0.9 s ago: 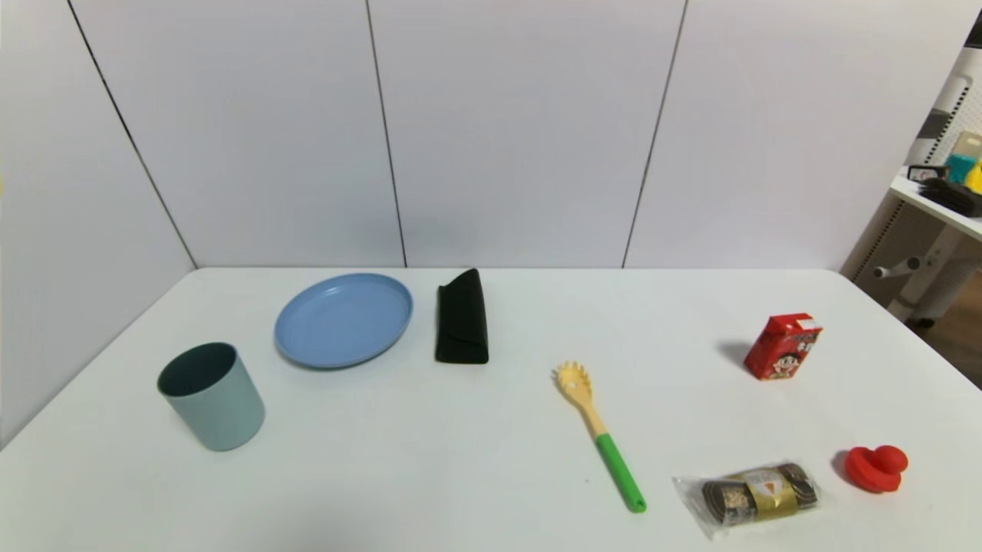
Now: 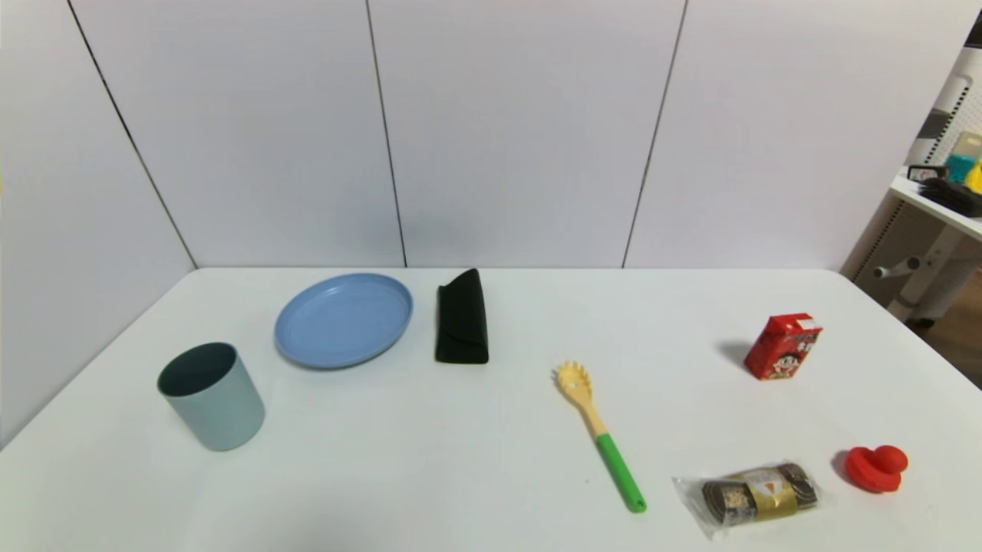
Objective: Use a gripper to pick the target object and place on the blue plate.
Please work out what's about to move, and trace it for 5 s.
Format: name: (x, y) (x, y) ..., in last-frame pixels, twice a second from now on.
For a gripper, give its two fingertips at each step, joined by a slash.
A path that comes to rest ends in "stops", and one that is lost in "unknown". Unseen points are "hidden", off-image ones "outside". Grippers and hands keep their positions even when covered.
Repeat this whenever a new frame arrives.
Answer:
grey-green cup: (212, 396) (212, 396) (212, 396) (212, 396) (212, 396) (212, 396) (212, 396) (212, 396) (212, 396) (211, 373) (209, 335)
black robot gripper: outside outside (16, 459)/(102, 473) (58, 367)/(163, 383) (104, 393)/(200, 403) (141, 405)/(230, 411) (158, 392)/(243, 395) (170, 384)/(253, 388) (181, 376)/(262, 380) (186, 355)/(265, 357) (187, 327)/(265, 325)

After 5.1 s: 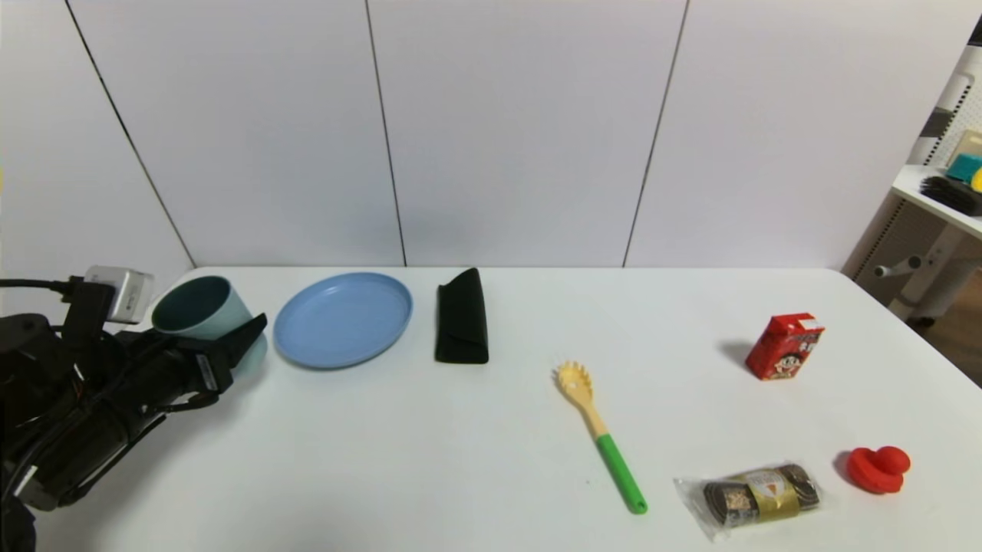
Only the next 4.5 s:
grey-green cup: (209, 325) (285, 271) (344, 285) stops
black robot gripper: (187, 319)/(265, 316) (265, 266)/(332, 265) (327, 274)/(379, 281) (332, 260)/(381, 272) (284, 224)/(344, 240) (132, 298)/(223, 320) (23, 440)/(133, 469) outside outside outside

